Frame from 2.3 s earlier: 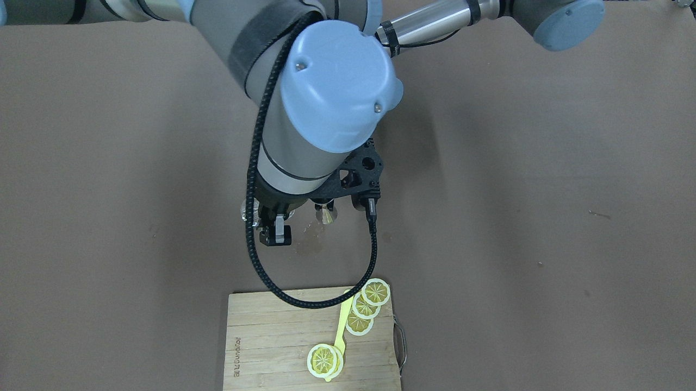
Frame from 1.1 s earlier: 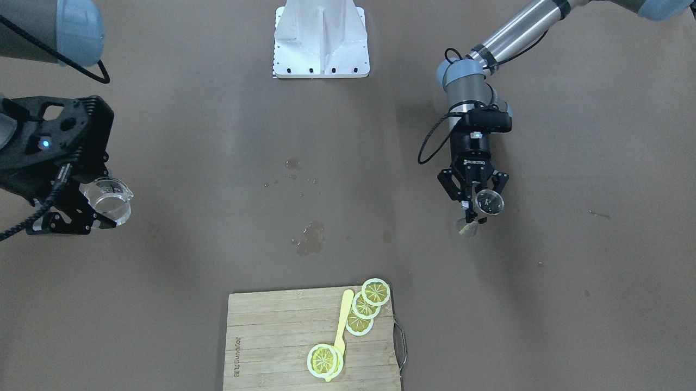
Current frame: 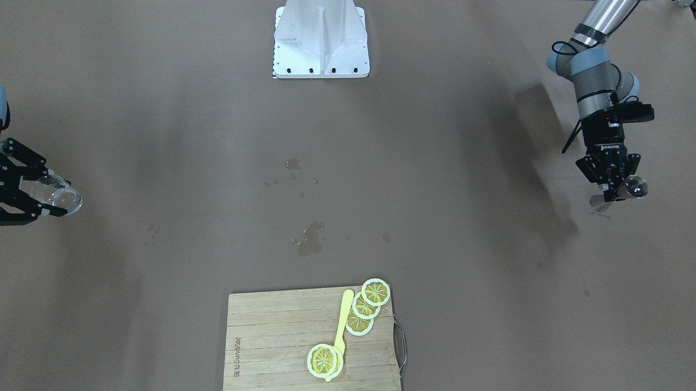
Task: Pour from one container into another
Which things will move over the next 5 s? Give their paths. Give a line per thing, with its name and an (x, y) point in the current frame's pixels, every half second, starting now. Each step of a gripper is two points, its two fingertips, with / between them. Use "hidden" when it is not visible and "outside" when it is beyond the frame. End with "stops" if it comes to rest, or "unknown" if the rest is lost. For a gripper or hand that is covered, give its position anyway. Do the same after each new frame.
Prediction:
clear glass cup: (57, 195) (57, 208) (57, 221) (58, 236) (64, 259) (69, 276) (74, 278) (79, 277) stops
steel jigger: (620, 194) (619, 192) (617, 189) (616, 187) (612, 186) stops
robot's left gripper: (620, 202)/(611, 203) (627, 200)/(618, 201) (627, 197)/(619, 198) (617, 193)/(610, 195) (613, 193)/(606, 194) (611, 192)/(603, 194) (620, 187)/(592, 192) (624, 183)/(591, 190) (631, 176)/(597, 182) (644, 162)/(610, 166) (635, 155)/(599, 157)
robot's right gripper: (69, 187)/(66, 211) (65, 205)/(63, 227) (67, 211)/(66, 232) (69, 232)/(69, 253) (74, 259)/(74, 281) (75, 269)/(73, 292) (82, 271)/(80, 293) (89, 270)/(87, 292) stops

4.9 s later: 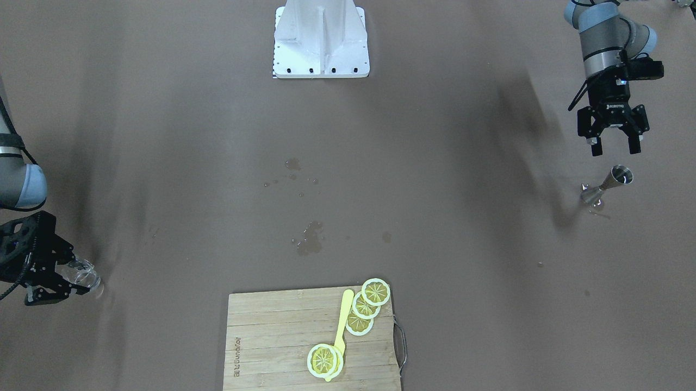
robot's left gripper: (635, 155)/(600, 157) (642, 159)/(602, 159) (644, 174)/(601, 171) (663, 198)/(614, 189) outside/(691, 200) outside outside outside outside outside outside
robot's right gripper: (89, 269)/(87, 289) (87, 268)/(85, 288) (88, 267)/(85, 288) (89, 267)/(86, 288) (89, 260)/(83, 294) (89, 256)/(81, 297) (103, 262)/(90, 306) (108, 288)/(77, 336) (43, 320)/outside outside outside

